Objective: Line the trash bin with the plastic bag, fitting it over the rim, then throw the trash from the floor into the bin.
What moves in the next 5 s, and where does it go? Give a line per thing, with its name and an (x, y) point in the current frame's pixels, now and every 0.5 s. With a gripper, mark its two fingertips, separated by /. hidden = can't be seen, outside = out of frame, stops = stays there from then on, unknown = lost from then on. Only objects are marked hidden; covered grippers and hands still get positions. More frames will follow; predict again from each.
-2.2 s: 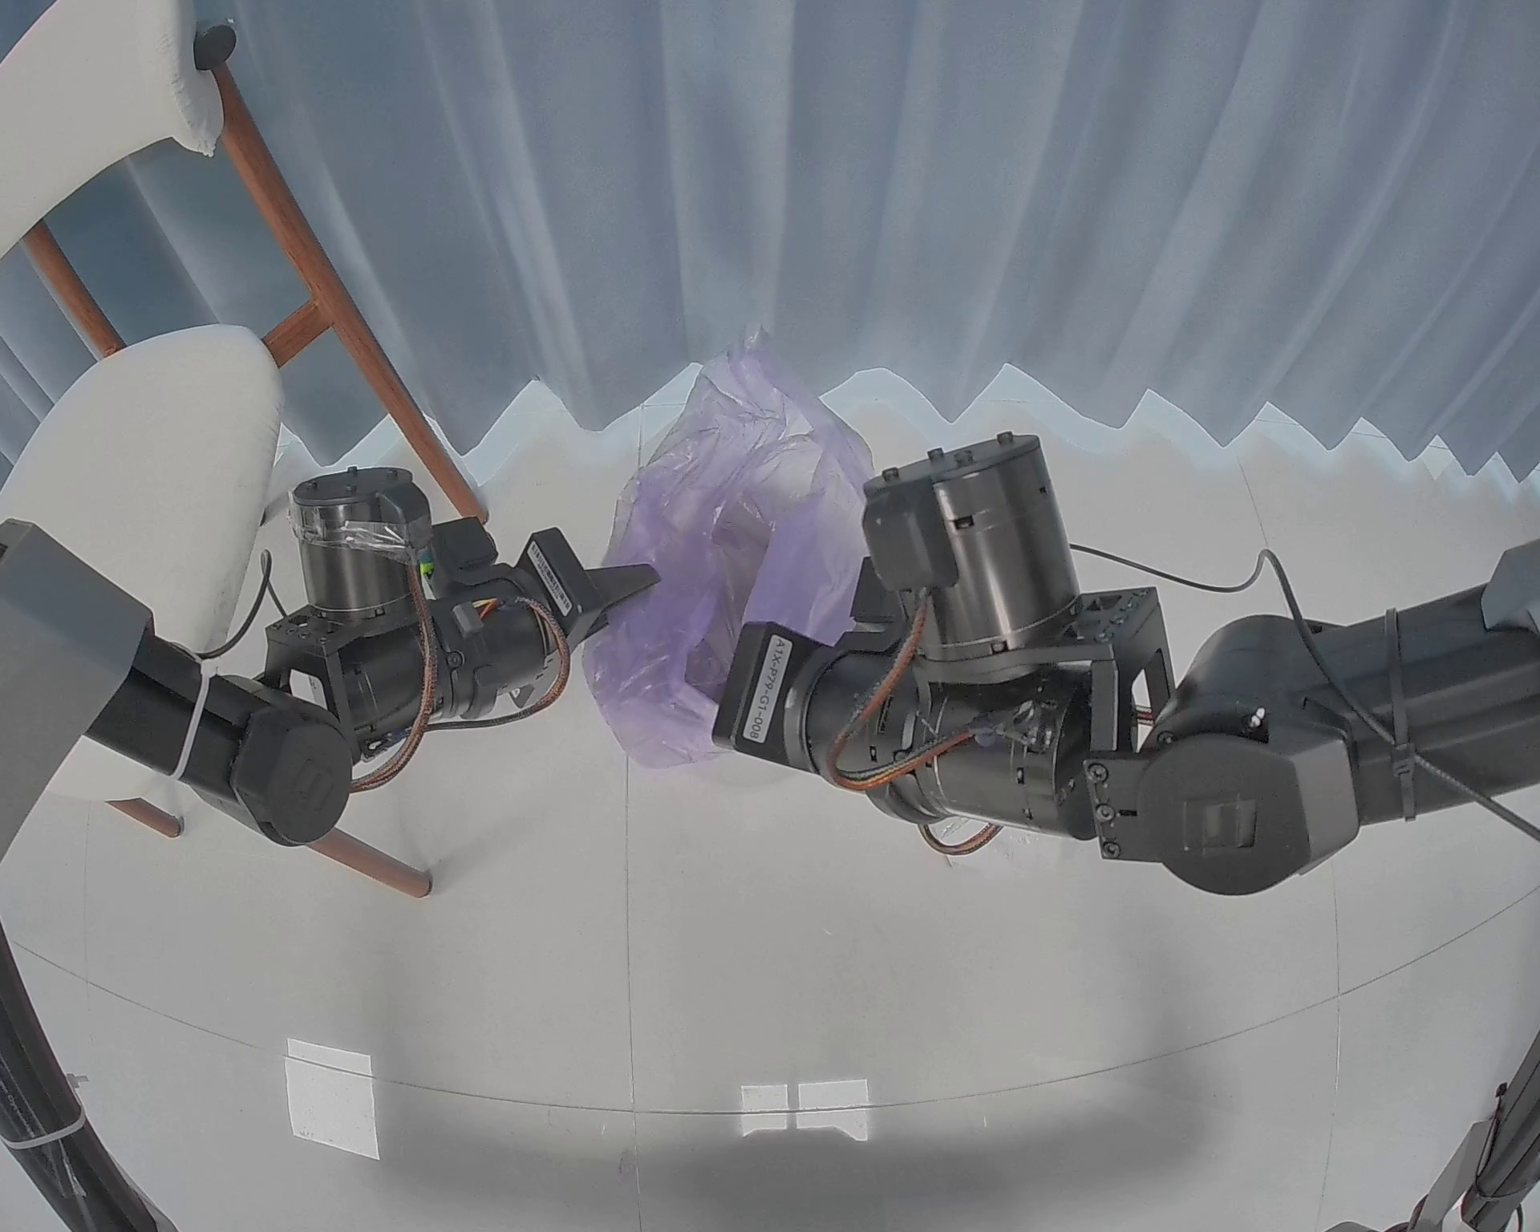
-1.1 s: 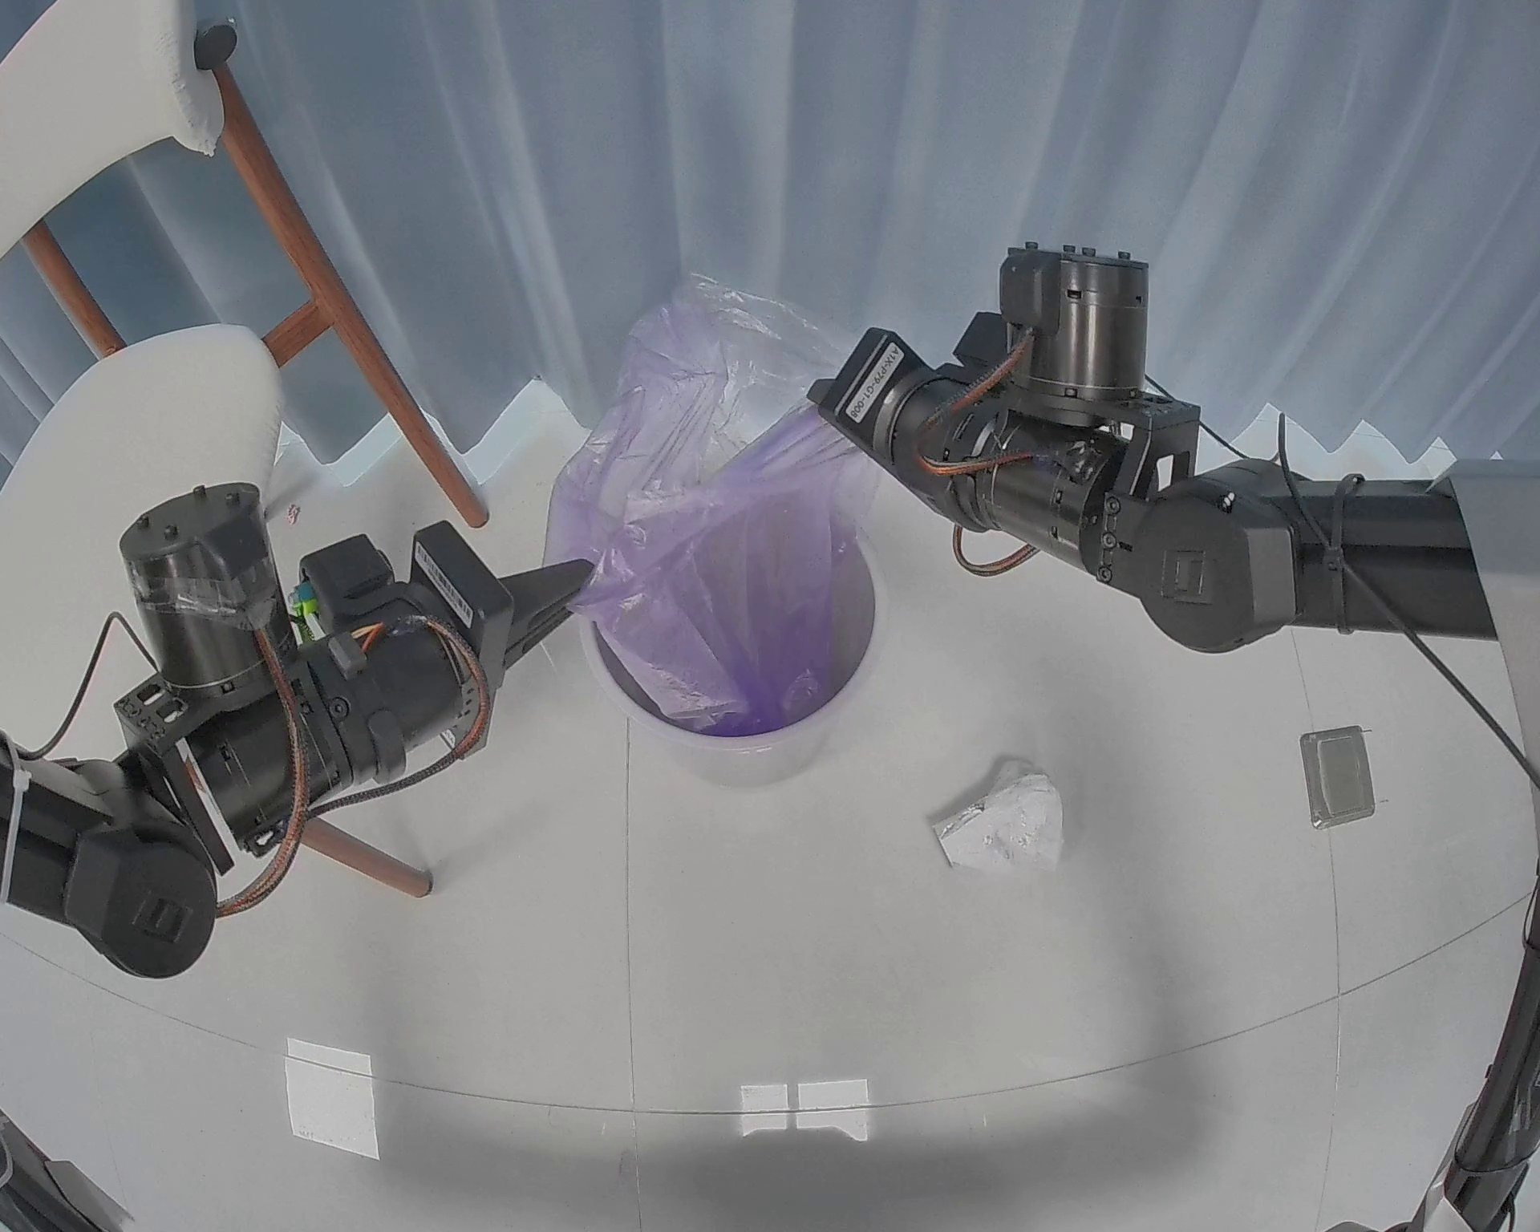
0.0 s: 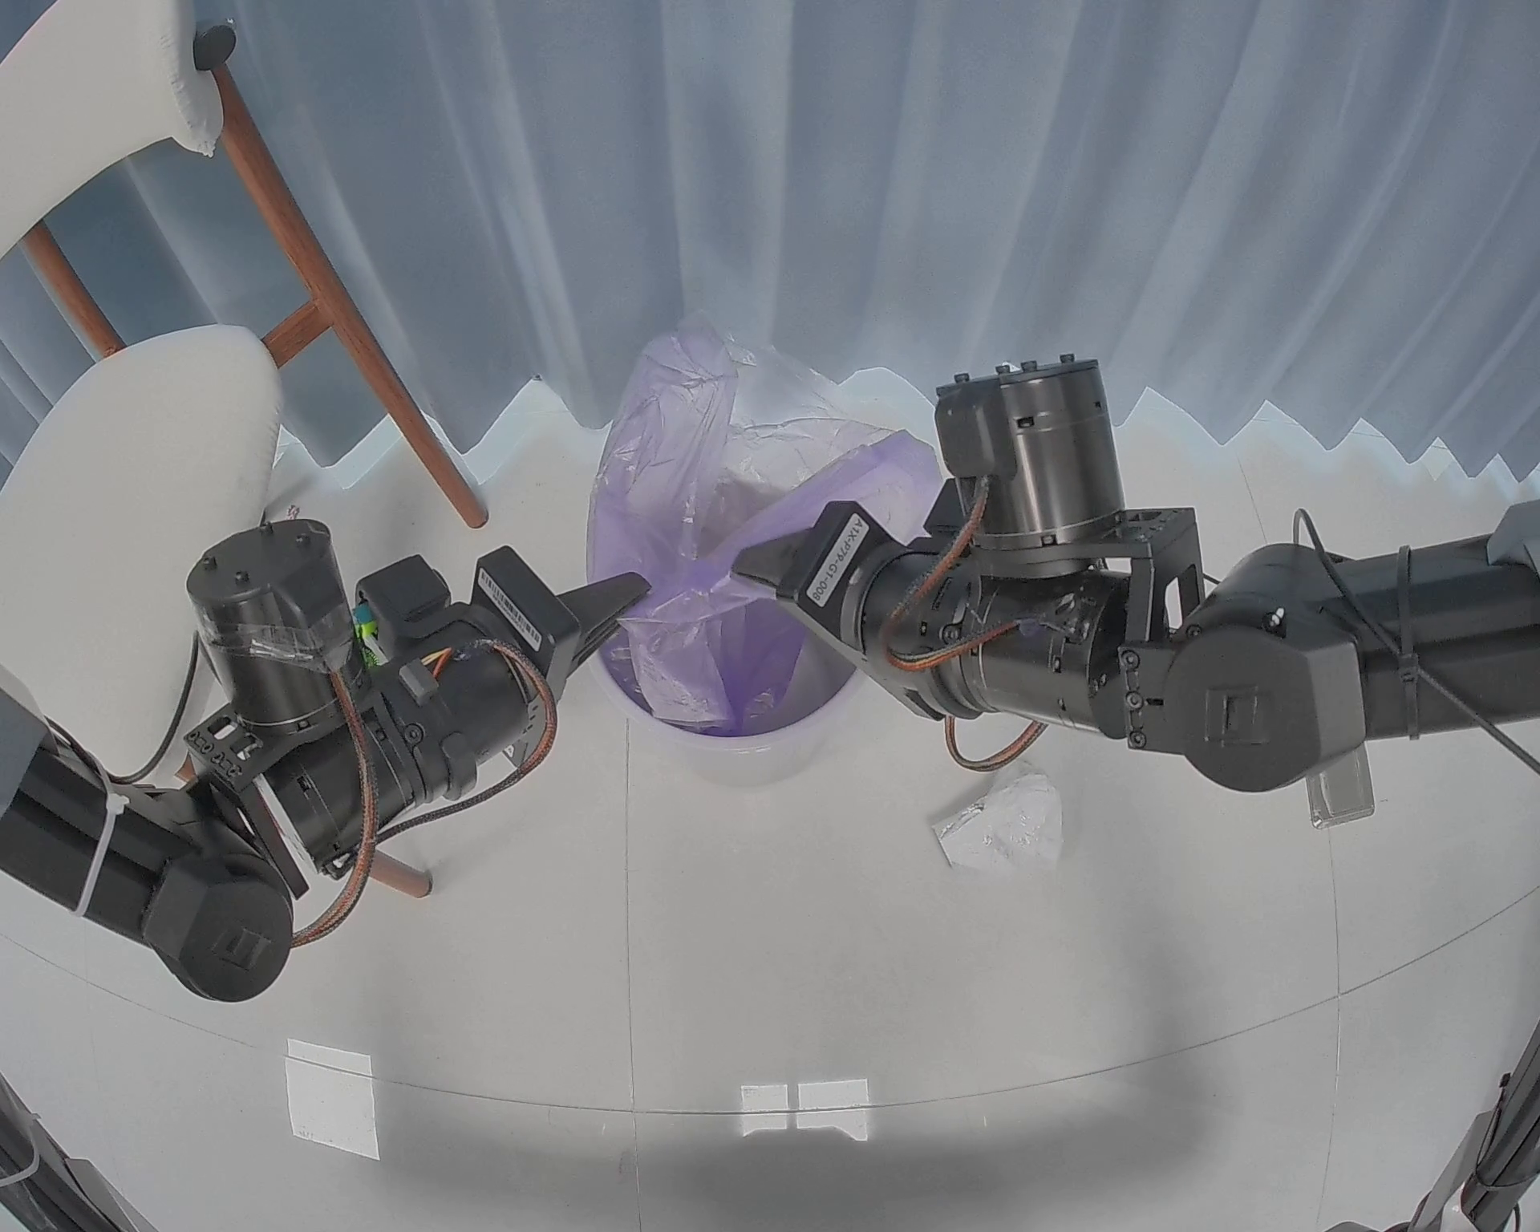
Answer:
robot's left gripper: (638, 589)/(640, 584) (627, 625)/(653, 554) (564, 605)/(620, 495) (594, 614)/(660, 529) (644, 585)/(647, 581) (633, 596)/(646, 580) (599, 614)/(689, 557) (651, 605)/(655, 603) (588, 496)/(590, 491) (617, 517)/(619, 511) (612, 573)/(614, 567)
robot's right gripper: (746, 572)/(824, 634) (795, 606)/(801, 612) (801, 602)/(808, 607) (806, 607)/(814, 612) (808, 616)/(816, 621) (816, 628)/(823, 633) (810, 635)/(817, 640) (819, 640)/(827, 644) (878, 511)/(884, 517) (888, 360)/(893, 366) (862, 489)/(868, 493)

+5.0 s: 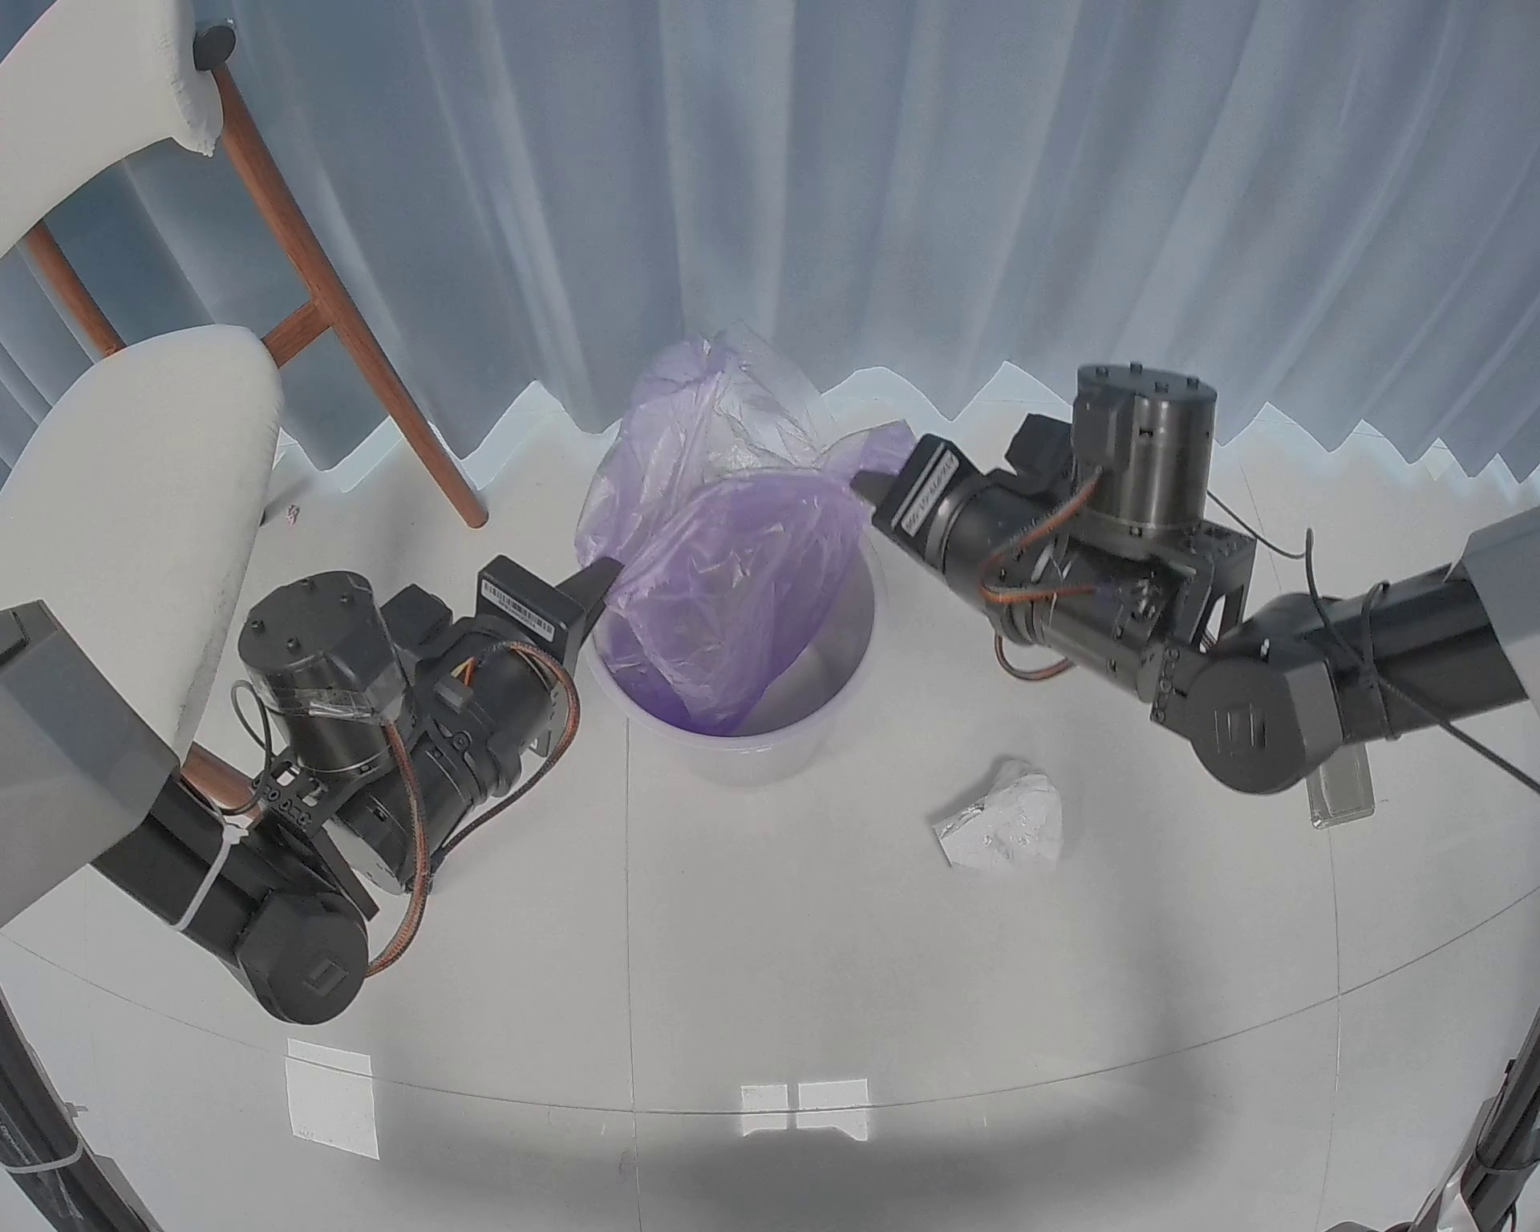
purple plastic bag: (729, 529) (768, 578) (775, 578) (777, 582) (770, 594) (766, 599) (768, 599) (758, 596) (738, 591) (719, 586) (718, 591)
robot's left gripper: (612, 573)/(614, 567) (616, 690)/(619, 684) (616, 628)/(619, 622) (606, 657)/(610, 652) (549, 704)/(589, 655) (473, 717)/(546, 616) (501, 656)/(603, 601) (546, 651)/(660, 627) (564, 631)/(619, 617) (489, 655)/(493, 652) (522, 671)/(526, 668)
robot's right gripper: (862, 489)/(868, 493) (886, 656)/(892, 659) (923, 718)/(928, 721) (861, 777)/(866, 780) (804, 810)/(896, 858) (810, 754)/(907, 815) (833, 734)/(929, 799) (849, 735)/(944, 801) (852, 737)/(947, 804) (856, 749)/(951, 814) (794, 641)/(879, 732)

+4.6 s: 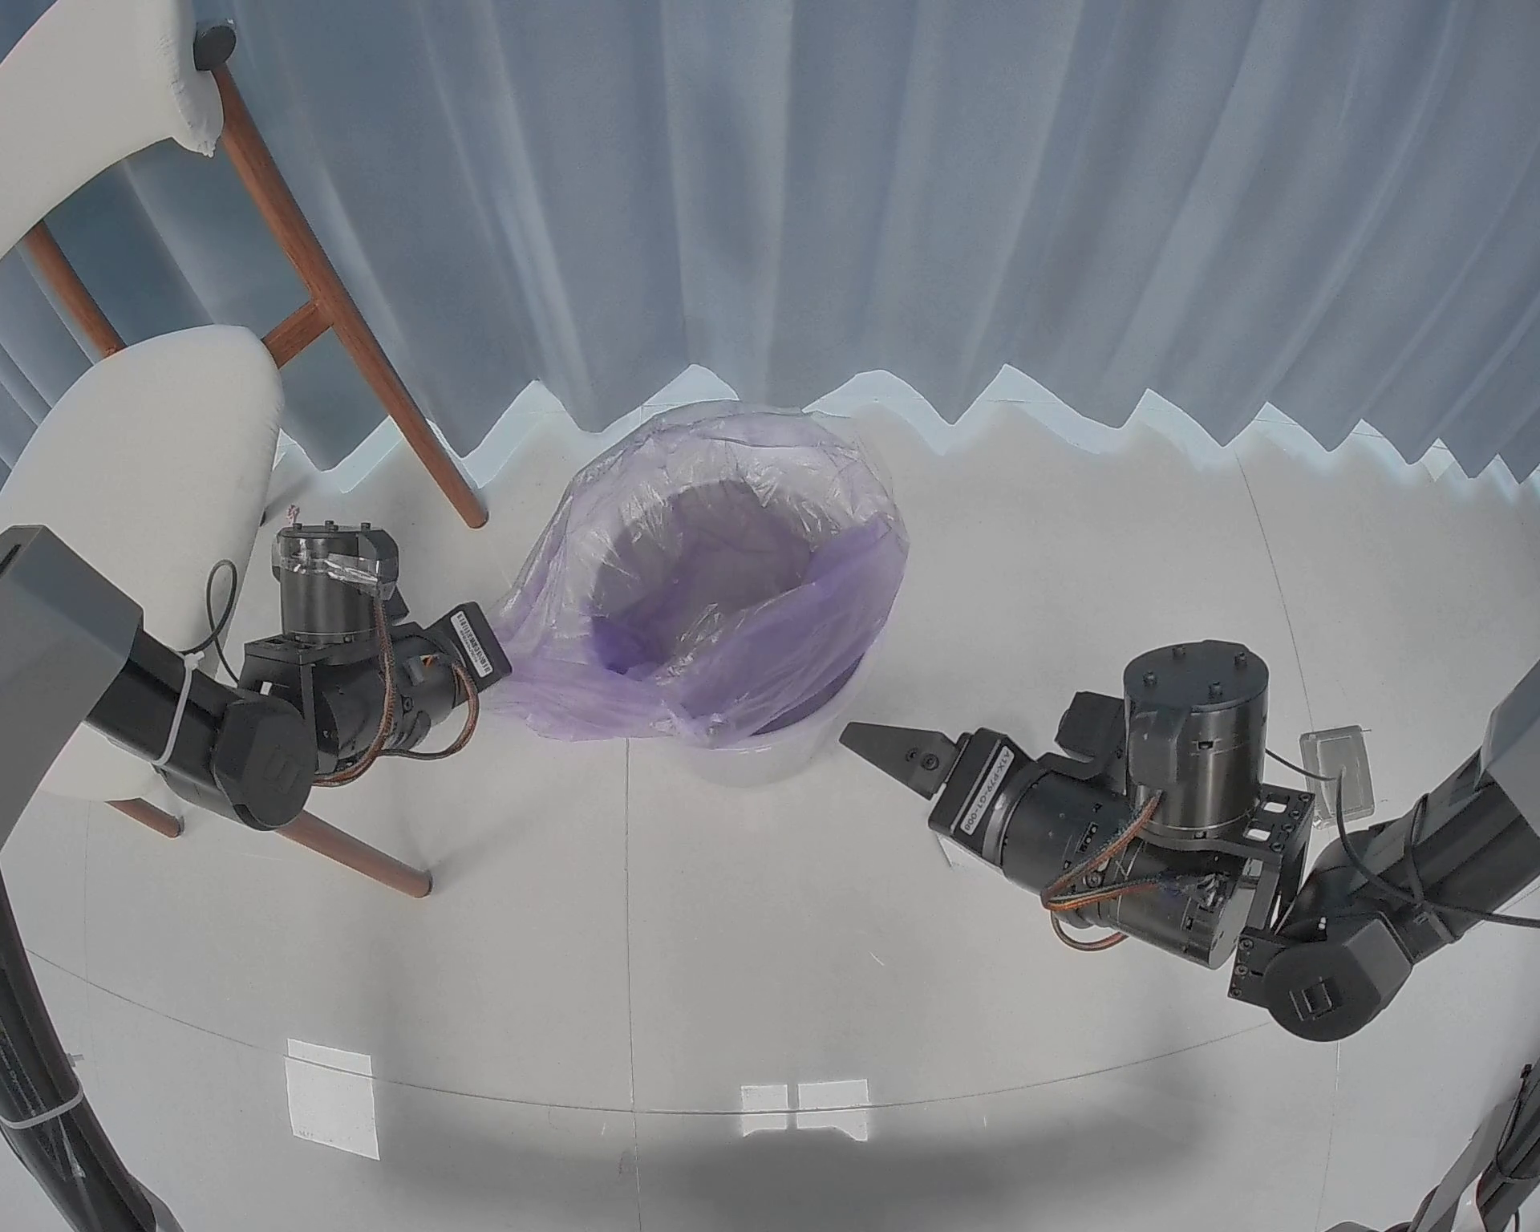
purple plastic bag: (715, 585) (718, 592) (722, 599) (729, 610) (740, 621) (740, 621) (739, 621) stops
robot's left gripper: (493, 653)/(498, 650) (527, 672)/(532, 669) (530, 679)/(535, 676) (538, 718)/(543, 715) (557, 731)/(562, 728) (541, 732)/(586, 703) (471, 730)/(558, 667) (470, 615)/(573, 577) (517, 595)/(628, 585) (566, 567)/(571, 566) (559, 540)/(562, 536)
robot's right gripper: (853, 741)/(948, 807) (767, 660)/(853, 750) (740, 688)/(824, 767) (829, 777)/(834, 781) (875, 782)/(880, 785) (848, 729)/(912, 775) (835, 717)/(926, 782) (845, 706)/(936, 774) (854, 691)/(945, 763) (864, 694)/(955, 767) (873, 696)/(963, 770)

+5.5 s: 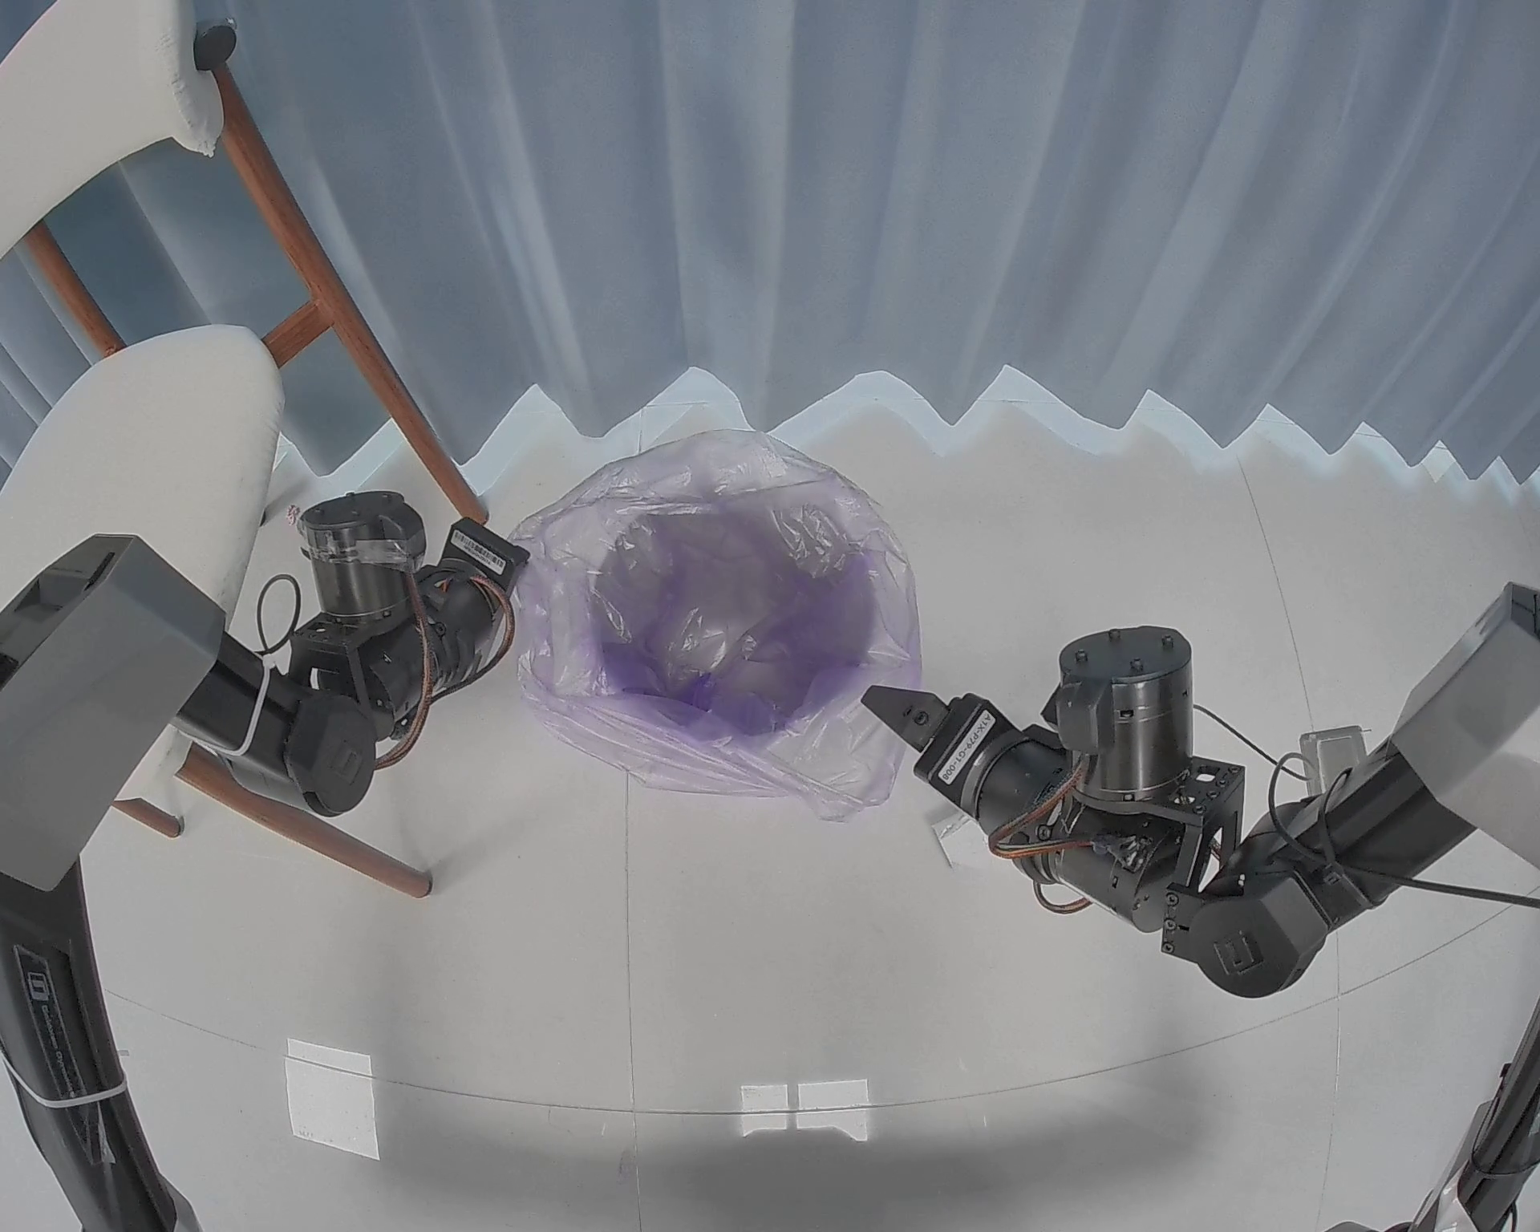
crumpled white paper: (1003, 821) (1003, 821) (1003, 821) (1003, 821) (1003, 821) (1003, 821) (1003, 821) (1003, 821) (1003, 821) (994, 818) (970, 815)
robot's left gripper: (523, 560)/(525, 555) (534, 541)/(536, 536) (512, 570)/(546, 465) (480, 610)/(520, 492) (352, 610)/(366, 471) (295, 631)/(291, 486) (289, 622)/(259, 476) (283, 622)/(253, 476) (281, 621)/(250, 475) (270, 610)/(234, 463) (268, 614)/(232, 468)
robot's right gripper: (875, 702)/(965, 776) (879, 711)/(969, 785) (882, 710)/(972, 784) (914, 714)/(1003, 788) (1033, 785)/(1121, 838) (1043, 828)/(1135, 867) (1035, 809)/(1125, 845) (1017, 806)/(1103, 824) (993, 824)/(1077, 834) (978, 831)/(1061, 841) (1006, 833)/(1033, 837)

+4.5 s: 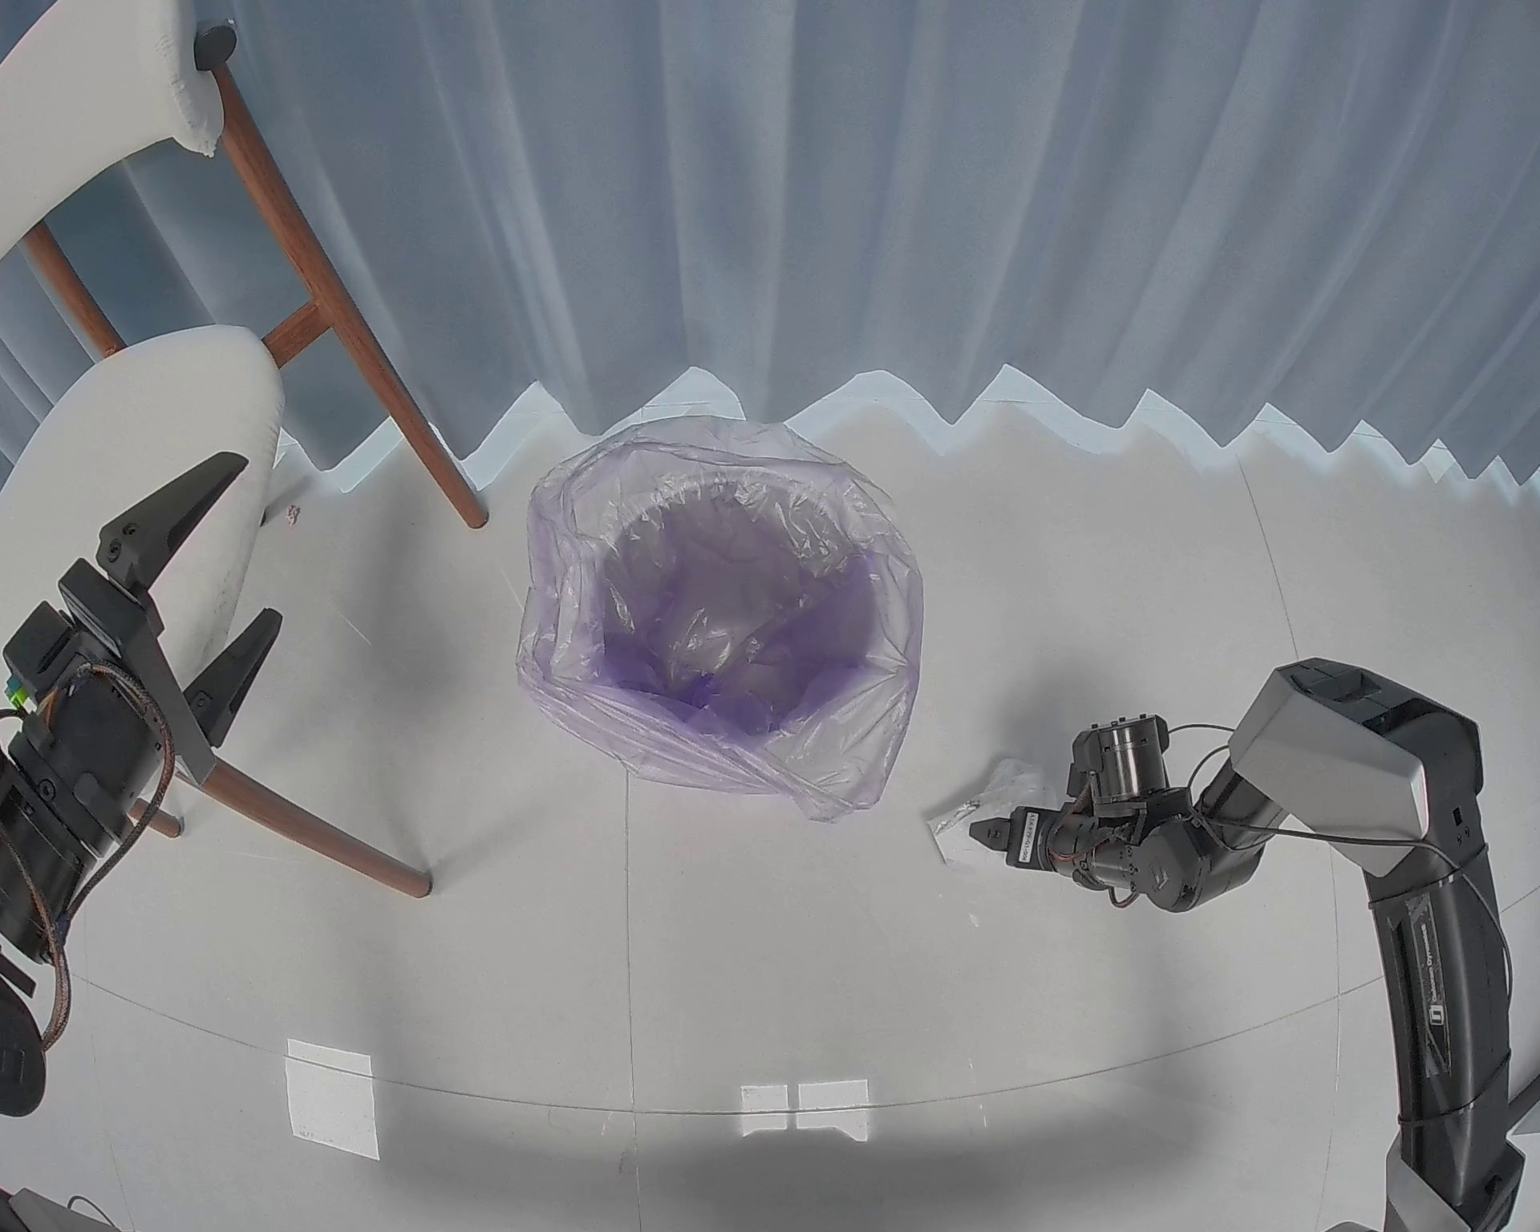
crumpled white paper: (994, 818) (970, 815) (975, 805) (1017, 793) (1048, 789) (1052, 770) (1007, 614) (888, 479) (760, 449) (723, 541) (731, 586)
robot's left gripper: (270, 610)/(234, 463) (268, 614)/(232, 468) (263, 618)/(225, 472) (263, 615)/(223, 469) (262, 619)/(221, 473) (261, 620)/(220, 475) (248, 602)/(208, 457) (233, 567)/(193, 421) (224, 554)/(187, 410) stops
robot's right gripper: (978, 831)/(1061, 841) (1006, 833)/(1033, 837) (1026, 831)/(1031, 832) (986, 790)/(1073, 802) (1005, 787)/(1090, 792) (1064, 783)/(1073, 783) (1024, 632)/(1032, 635) (896, 451)/(906, 453) (758, 465)/(769, 467) (730, 554)/(741, 555) (723, 583)/(759, 585)

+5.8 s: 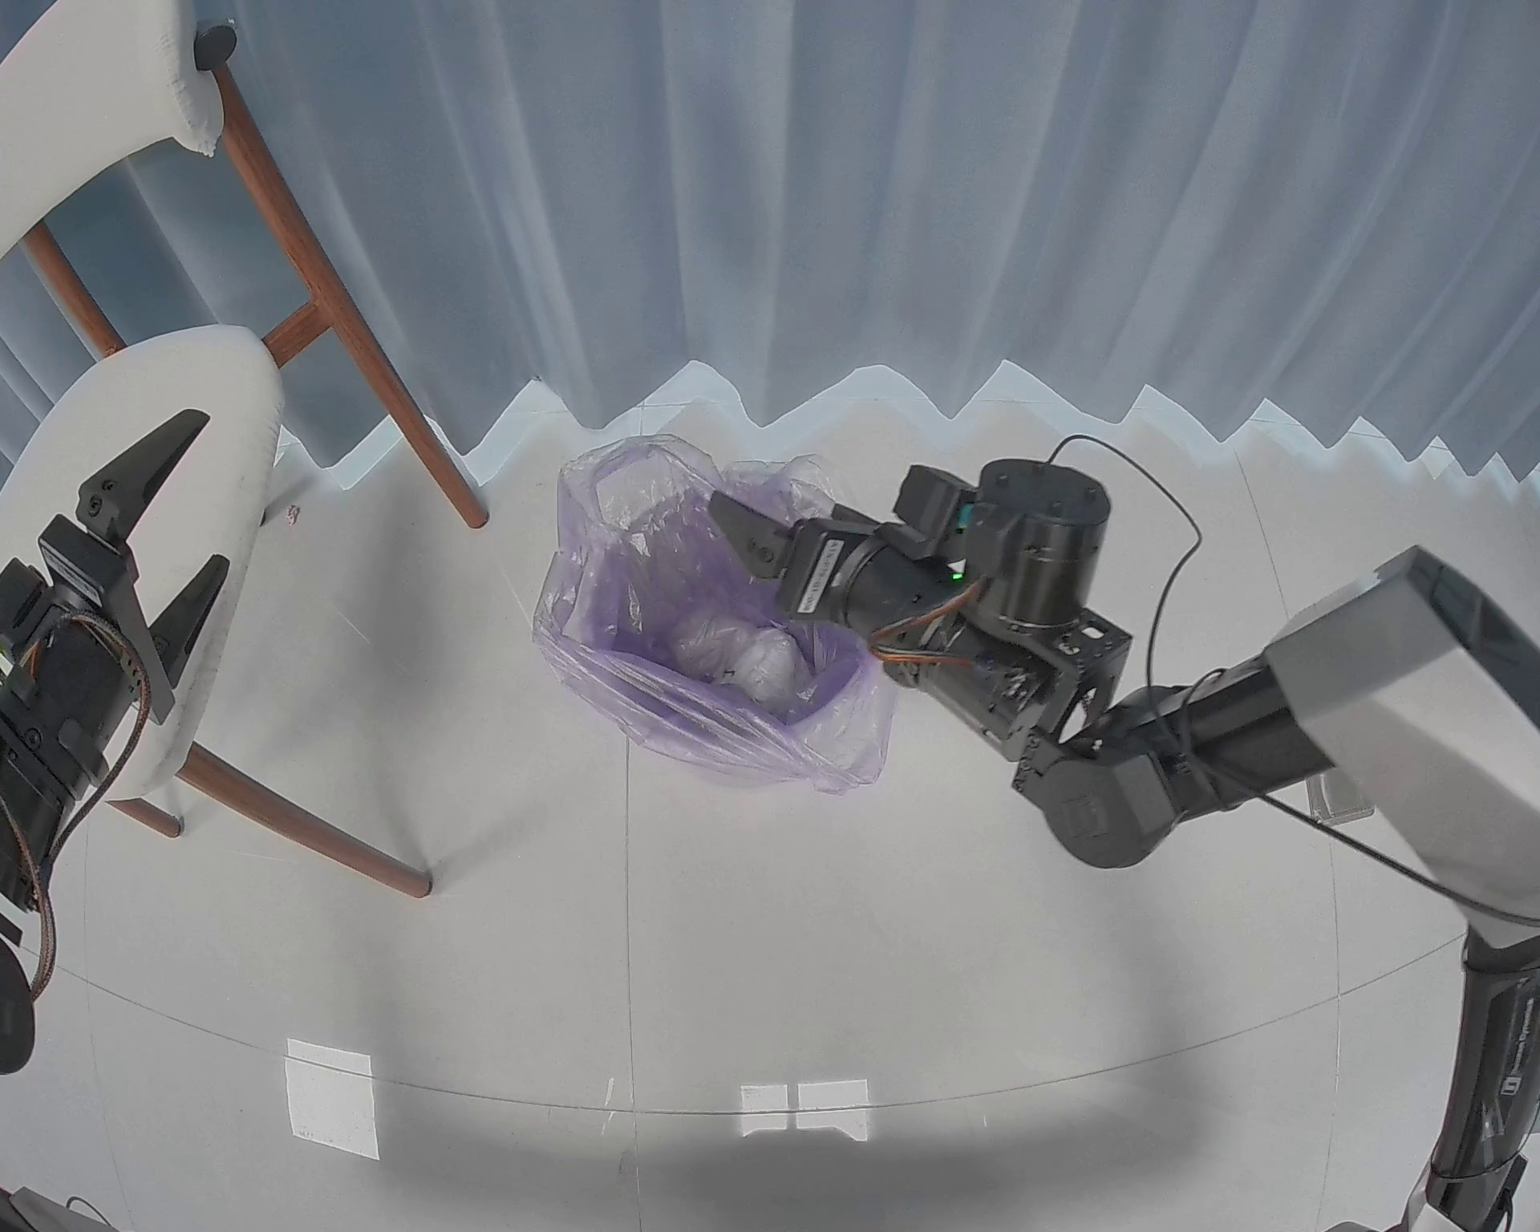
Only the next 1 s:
robot's left gripper: (217, 556)/(197, 420) (126, 617)/(141, 524) (111, 852)/(157, 848)
robot's right gripper: (726, 502)/(843, 519) (1108, 476)/(1205, 513) (1419, 716)/(1488, 717)

